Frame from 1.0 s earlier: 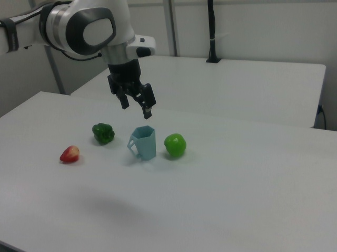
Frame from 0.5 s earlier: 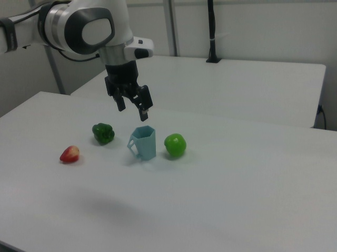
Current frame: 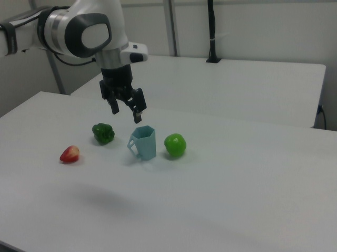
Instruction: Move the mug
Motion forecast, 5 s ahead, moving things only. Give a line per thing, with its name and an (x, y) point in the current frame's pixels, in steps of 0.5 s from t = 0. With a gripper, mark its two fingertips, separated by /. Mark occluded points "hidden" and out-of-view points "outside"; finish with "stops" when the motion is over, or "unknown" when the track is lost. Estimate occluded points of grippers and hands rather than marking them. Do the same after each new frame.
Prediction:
light blue hexagonal mug: (143, 143) (143, 143) (143, 143) (143, 143) (143, 143) (143, 143) (143, 143) (142, 143) (138, 143) (135, 151) (132, 164)
gripper: (139, 122)/(119, 114) (127, 129)/(112, 120) (135, 141)/(123, 131) (138, 149)/(126, 140) (137, 156)/(127, 150) (139, 154)/(131, 148) (137, 153)/(133, 150) (137, 152)/(134, 149) (133, 151)/(128, 149) (125, 158)/(121, 156) (118, 179)/(113, 177)

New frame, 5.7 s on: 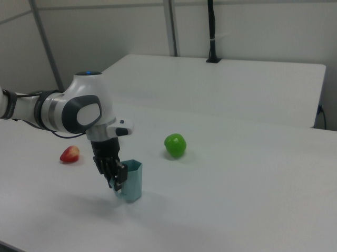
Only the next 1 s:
gripper: (120, 190)/(115, 187) (124, 193)/(108, 185) (129, 154)/(111, 147)

